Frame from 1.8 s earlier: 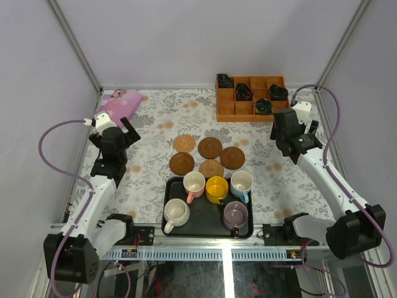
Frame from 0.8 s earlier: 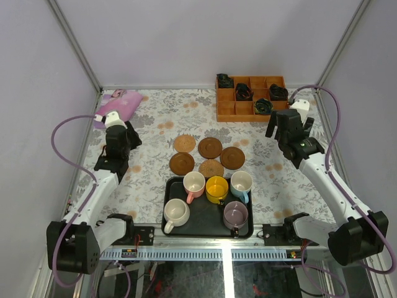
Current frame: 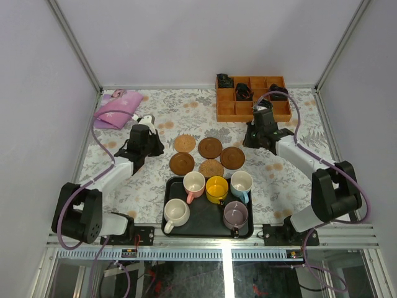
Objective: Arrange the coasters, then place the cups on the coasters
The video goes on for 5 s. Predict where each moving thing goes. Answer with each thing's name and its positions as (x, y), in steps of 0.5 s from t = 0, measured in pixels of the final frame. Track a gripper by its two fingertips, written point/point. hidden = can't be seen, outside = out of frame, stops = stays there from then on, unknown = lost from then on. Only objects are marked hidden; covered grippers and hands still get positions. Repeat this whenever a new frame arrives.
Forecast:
dark brown wooden coaster: (182, 164) (182, 164) (182, 164) (180, 163) (171, 159) (161, 150) (160, 142) stops
dark brown wooden coaster: (233, 158) (233, 158) (233, 158) (233, 159) (236, 157) (244, 149) (249, 142) stops
robot's left gripper: (164, 146)/(164, 146) (178, 153)/(178, 153) (182, 159)/(182, 159) (179, 162)/(179, 162) (166, 158)/(166, 158) (157, 145)/(157, 145) (155, 140)/(155, 140) (155, 138)/(155, 138) (156, 136)/(156, 136) (159, 118)/(159, 118) (182, 140)/(182, 140)
robot's right gripper: (244, 143)/(244, 143) (233, 152)/(233, 152) (232, 155)/(232, 155) (232, 160)/(232, 160) (238, 157)/(238, 157) (247, 146)/(247, 146) (252, 139)/(252, 139) (254, 139)/(254, 139) (256, 139)/(256, 139) (254, 126)/(255, 126) (224, 144)/(224, 144)

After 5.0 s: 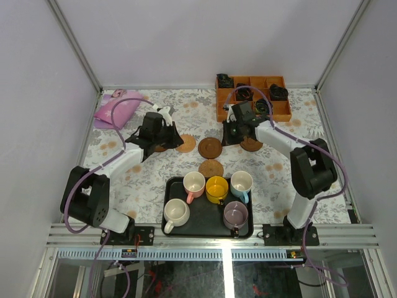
light woven coaster: (184, 143) (184, 143) (184, 143) (184, 143) (184, 143) (184, 143) (184, 143) (184, 143) (182, 140) (181, 135) (180, 133)
dark brown wooden coaster: (210, 148) (210, 148) (210, 148) (219, 144) (221, 141) (221, 141) (221, 141) (221, 141) (221, 141) (221, 141) (224, 140)
light woven coaster: (211, 169) (211, 169) (211, 169) (211, 169) (211, 169) (211, 169) (211, 169) (209, 169) (202, 160) (198, 149) (200, 142)
robot's left gripper: (182, 141)/(182, 141) (184, 146)/(184, 146) (185, 147)/(185, 147) (185, 147)/(185, 147) (185, 147)/(185, 147) (186, 144)/(186, 144) (187, 144)/(187, 144) (187, 147)/(187, 147) (183, 143)/(183, 143) (181, 140)/(181, 140) (181, 140)/(181, 140)
robot's right gripper: (223, 144)/(223, 144) (212, 155)/(212, 155) (209, 150)/(209, 150) (222, 143)/(222, 143) (223, 139)/(223, 139) (223, 136)/(223, 136) (212, 160)/(212, 160) (212, 172)/(212, 172) (203, 163)/(203, 163) (197, 150)/(197, 150) (205, 141)/(205, 141)

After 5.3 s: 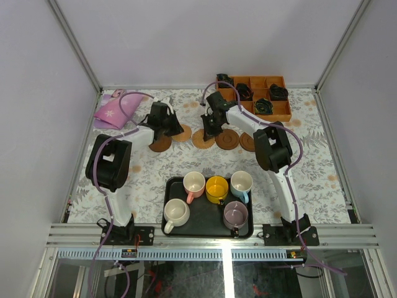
light woven coaster: (180, 133) (180, 134) (179, 136) (179, 139) stops
robot's left gripper: (182, 129)/(182, 129) (178, 129)/(178, 129) (176, 135)/(176, 135) (176, 138)/(177, 138) (176, 138)/(177, 138) (179, 140)/(179, 140) (177, 140)/(177, 140) (176, 140)/(176, 140) (175, 136)/(176, 136) (173, 131)/(173, 131) (163, 134)/(163, 134)
robot's right gripper: (206, 140)/(206, 140) (206, 139)/(206, 139) (207, 139)/(207, 139) (207, 140)/(207, 140) (208, 141)/(208, 141) (206, 142)/(206, 142) (206, 142)/(206, 142) (205, 143)/(205, 143) (207, 140)/(207, 140) (209, 134)/(209, 134) (225, 136)/(225, 136)

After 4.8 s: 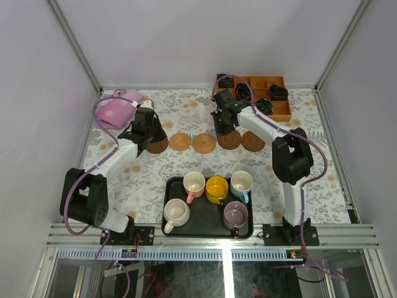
robot's right gripper: (219, 136)/(219, 136) (229, 137)/(229, 137) (229, 141)/(229, 141) (229, 144)/(229, 144) (228, 137)/(228, 137) (242, 130)/(242, 130) (252, 137)/(252, 137) (254, 139)/(254, 139) (256, 140)/(256, 140) (259, 140)/(259, 140) (259, 141)/(259, 141)

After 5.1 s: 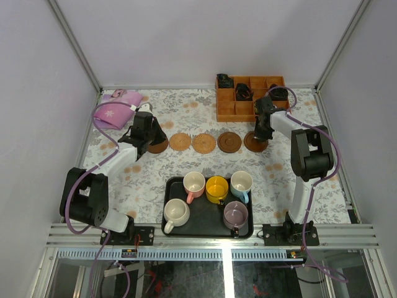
robot's left gripper: (163, 135)/(164, 135) (163, 135)/(164, 135) (156, 132)/(156, 132) (148, 127)/(149, 127) (151, 130)/(151, 130) (153, 135)/(153, 135) (153, 138)/(153, 138) (153, 143)/(153, 143) (152, 143)/(152, 143) (151, 143)/(151, 143) (153, 134)/(154, 133)
robot's right gripper: (260, 141)/(260, 141) (259, 142)/(259, 142) (257, 121)/(260, 121) (259, 108)/(262, 108) (261, 102)/(261, 102) (261, 103)/(261, 103) (262, 103)/(262, 103) (262, 103)/(262, 103) (261, 103)/(261, 103) (259, 104)/(259, 104) (252, 108)/(252, 108)

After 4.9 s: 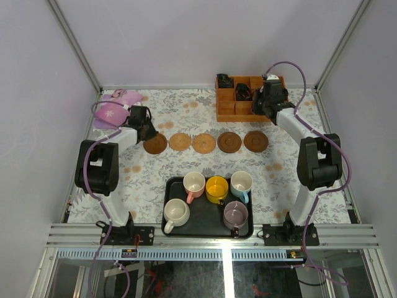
robot's left gripper: (153, 134)/(154, 134) (167, 129)/(167, 128) (180, 137)/(180, 137) (180, 141)/(180, 141) (179, 142)/(180, 142) (179, 143)/(179, 143) (180, 143)/(180, 143) (180, 143)/(180, 143) (180, 136)/(180, 136) (173, 128)/(175, 127) (157, 127)/(174, 123)
robot's right gripper: (252, 108)/(252, 108) (223, 123)/(223, 123) (212, 133)/(212, 133) (210, 135)/(210, 135) (210, 135)/(210, 135) (210, 135)/(210, 135) (210, 134)/(210, 134) (210, 134)/(210, 134) (210, 135)/(210, 135) (208, 142)/(208, 142) (216, 134)/(226, 131)

